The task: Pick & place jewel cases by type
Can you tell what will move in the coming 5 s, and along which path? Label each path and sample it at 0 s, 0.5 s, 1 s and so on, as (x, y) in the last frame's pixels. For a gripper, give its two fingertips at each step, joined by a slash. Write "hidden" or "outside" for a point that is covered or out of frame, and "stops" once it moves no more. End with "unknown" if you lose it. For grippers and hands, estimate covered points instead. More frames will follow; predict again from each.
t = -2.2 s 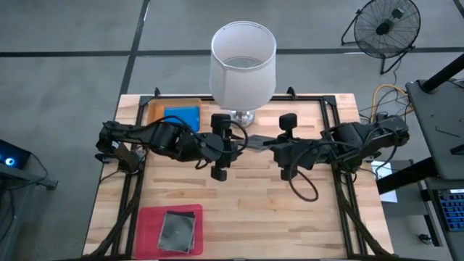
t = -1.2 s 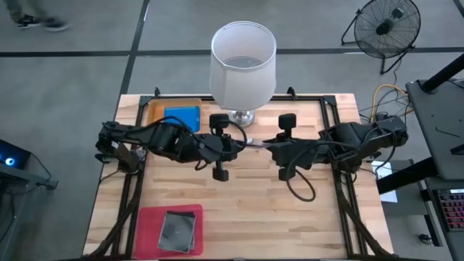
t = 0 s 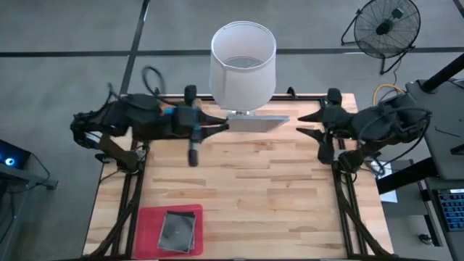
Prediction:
black CD jewel case with clear lid: (255, 123) (238, 89) (221, 55) (219, 50) (228, 86) (231, 110) (244, 120) (255, 128) (259, 128) (257, 123) (256, 118)
robot's left gripper: (229, 124)/(229, 125) (193, 127)/(193, 128) (205, 93)/(205, 93) (194, 68)/(194, 68) (215, 107)/(215, 107) (193, 107)/(193, 108) (217, 123)/(217, 124) (226, 128)/(226, 129) (229, 129)/(229, 130) (229, 128)/(229, 129) (226, 117)/(227, 121)
robot's right gripper: (297, 128)/(298, 120) (291, 136)/(292, 130) (286, 143)/(287, 138) (283, 145)/(284, 140) (278, 143)/(279, 138) (301, 109)/(303, 98) (294, 119)/(296, 95) (280, 131)/(281, 106) (279, 133)/(280, 111) (278, 127)/(278, 121) (278, 125)/(278, 123)

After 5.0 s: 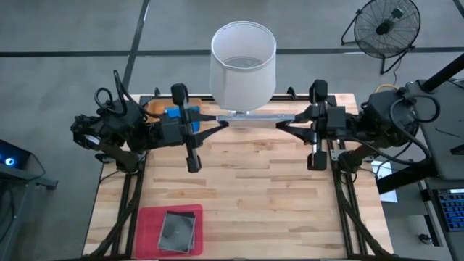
black CD jewel case with clear lid: (256, 118) (250, 130) (247, 125) (246, 120) (250, 127) (254, 137) (258, 131) (259, 132) (262, 131) stops
robot's left gripper: (226, 117)/(227, 121) (185, 96)/(186, 99) (194, 105)/(194, 109) (193, 104)/(194, 107) (193, 99)/(194, 103) (200, 109)/(201, 111) (210, 110)/(211, 117) (226, 120)/(223, 123) (226, 122)/(224, 126) (233, 123)/(233, 125) (242, 123)/(240, 124)
robot's right gripper: (278, 125)/(278, 123) (277, 128)/(277, 126) (266, 129)/(266, 128) (266, 115)/(266, 114) (269, 130)/(269, 130) (274, 138)/(273, 137) (279, 132)/(278, 131) (279, 132)/(279, 132) (283, 131)/(283, 130) stops

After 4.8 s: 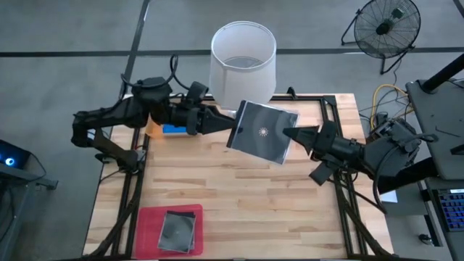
black CD jewel case with clear lid: (263, 132) (262, 134) (261, 137) (260, 138) (260, 138) (260, 138) (261, 138) (261, 136) (259, 133) (252, 131) (243, 129)
robot's left gripper: (239, 123)/(237, 125) (244, 125)/(240, 126) (248, 137)/(243, 138) (252, 139)/(249, 139) (251, 137)/(249, 137) (250, 137)/(249, 137) (250, 137)/(250, 137) (250, 135)/(250, 135) (249, 133)/(249, 133) (241, 128)/(241, 128) (231, 126)/(231, 126)
robot's right gripper: (285, 131)/(285, 131) (284, 133)/(284, 132) (283, 136)/(282, 136) (282, 136)/(282, 136) (282, 136)/(282, 136) (282, 136)/(282, 136) (282, 136)/(282, 136) (283, 136)/(283, 131) (303, 112)/(308, 100) (333, 85)/(342, 70) (318, 119)/(320, 107)

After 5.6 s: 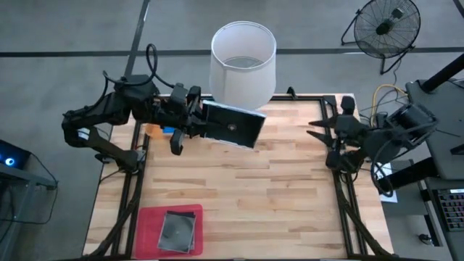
black CD jewel case with clear lid: (232, 126) (223, 134) (205, 164) (186, 194) (177, 206) (172, 212) (173, 214) (173, 229) (173, 233) stops
robot's left gripper: (222, 125)/(222, 125) (215, 133)/(215, 133) (200, 154)/(200, 154) (181, 187)/(181, 187) (174, 200)/(174, 200) (171, 208)/(171, 208) (172, 210)/(172, 210) (172, 225)/(172, 225) (172, 229)/(172, 229) (173, 229)/(173, 229) (176, 226)/(176, 227)
robot's right gripper: (307, 130)/(309, 124) (296, 140)/(296, 140) (290, 142)/(290, 142) (286, 142)/(286, 142) (284, 143)/(284, 143) stops

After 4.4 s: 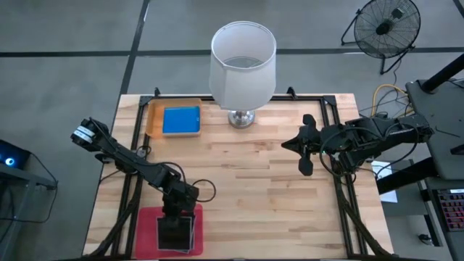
robot's left gripper: (173, 229)/(173, 229) (176, 227)/(176, 228) (174, 222)/(173, 225) (175, 222)/(175, 226) (176, 221)/(175, 228) (176, 220)/(175, 228) (179, 219)/(178, 226) (175, 221)/(175, 229) (177, 216)/(178, 224) (175, 216)/(175, 224) (168, 218)/(169, 225)

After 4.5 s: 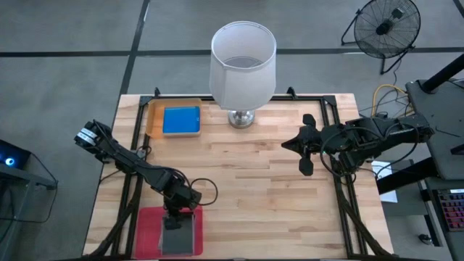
robot's left gripper: (175, 216)/(175, 224) (168, 218)/(169, 225) (199, 200)/(199, 200) (212, 182)/(212, 182) (221, 178)/(221, 178) (202, 163)/(202, 163) (191, 161)/(191, 161) (191, 159)/(191, 159) (190, 165)/(190, 165) (189, 170)/(189, 170) (184, 168)/(184, 168)
robot's right gripper: (282, 146)/(282, 146) (282, 146)/(282, 146) (282, 148)/(282, 148) (282, 147)/(283, 147) (286, 145)/(286, 145) (293, 143)/(293, 143) (304, 146)/(304, 146) (302, 154)/(302, 154) (295, 158)/(295, 158) (295, 161)/(295, 161) (296, 166)/(296, 166)

